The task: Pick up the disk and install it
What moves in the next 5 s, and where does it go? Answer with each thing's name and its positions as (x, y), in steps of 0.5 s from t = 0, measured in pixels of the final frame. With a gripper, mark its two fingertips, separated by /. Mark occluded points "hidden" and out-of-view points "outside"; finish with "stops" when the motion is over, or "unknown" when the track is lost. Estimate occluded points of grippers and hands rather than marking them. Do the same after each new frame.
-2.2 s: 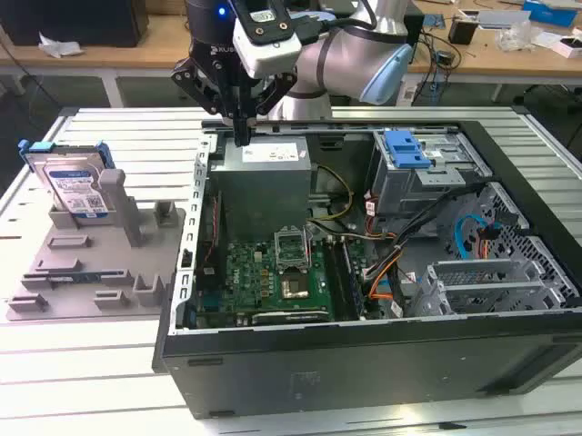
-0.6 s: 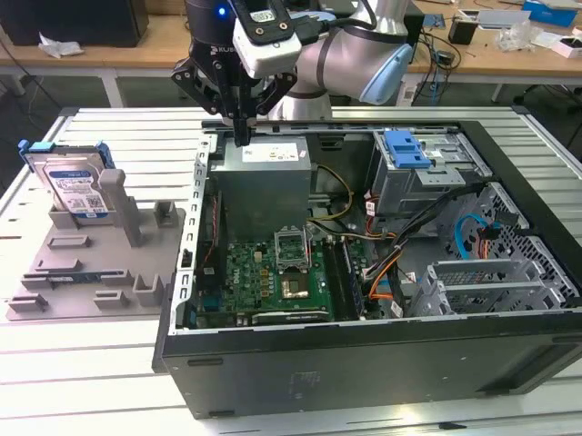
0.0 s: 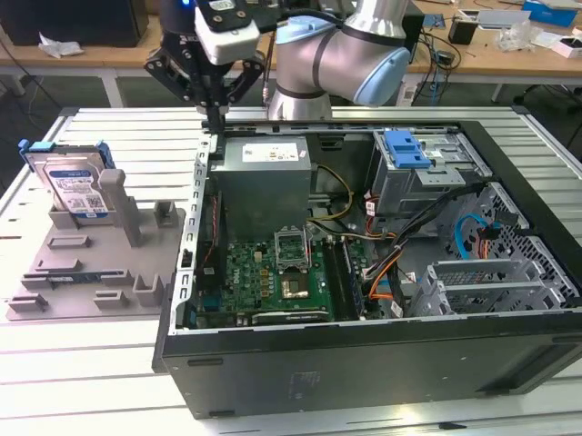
gripper: (223, 132)/(222, 132) (204, 127)/(204, 127) (183, 123)/(182, 123) (163, 121)/(163, 121) (145, 120)/(144, 120) (116, 118)/(115, 118) (92, 117)/(91, 117) stops

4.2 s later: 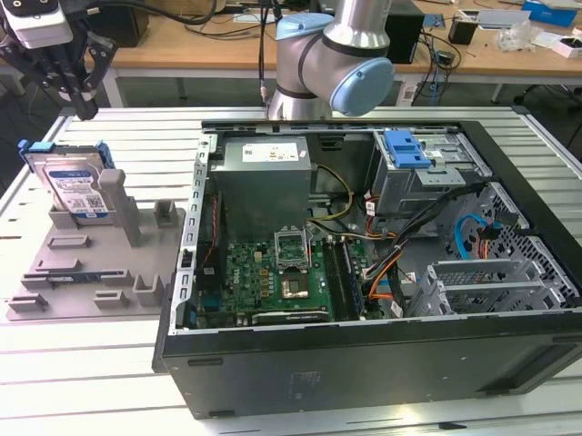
gripper: (90, 117)/(90, 117) (90, 117)/(90, 117) (90, 117)/(89, 117) (89, 117)/(89, 117) (89, 117)/(89, 117) (89, 117)/(88, 117) (89, 119)/(88, 119) (94, 120)/(83, 121) (102, 118)/(73, 123) stops

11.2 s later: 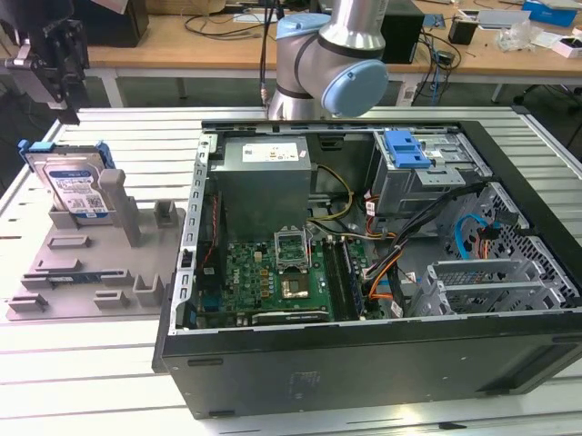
gripper: (84, 109)/(73, 125) (73, 106)/(61, 121) (62, 105)/(50, 120) (46, 107)/(33, 121) (46, 108)/(34, 123) (45, 111)/(32, 126) (43, 113)/(30, 128) (43, 113)/(30, 128) (42, 116)/(28, 131) stops

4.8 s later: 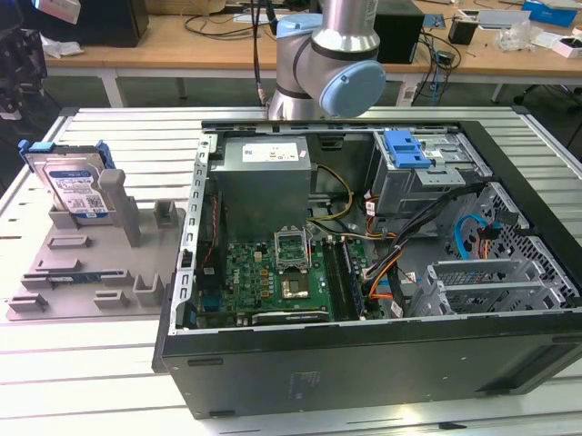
gripper: (41, 118)/(28, 134) (41, 118)/(28, 134) (41, 119)/(27, 135) (41, 121)/(28, 137) (43, 125)/(30, 141) (45, 127)/(32, 143) (46, 130)/(33, 146) (46, 132)/(34, 148) (47, 134)/(35, 150) (49, 137)/(36, 153) (49, 138)/(37, 154)

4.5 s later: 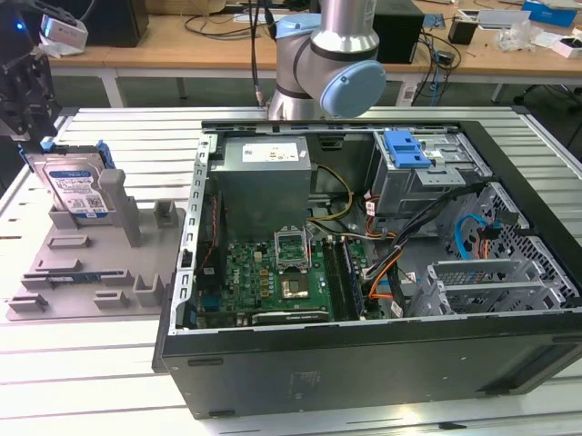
gripper: (49, 137)/(36, 153) (49, 138)/(37, 154) (49, 139)/(37, 155) (49, 140)/(38, 156) (50, 141)/(39, 158) (51, 143)/(40, 159) (51, 144)/(41, 160) (52, 146)/(42, 162) (53, 148)/(43, 165) stops

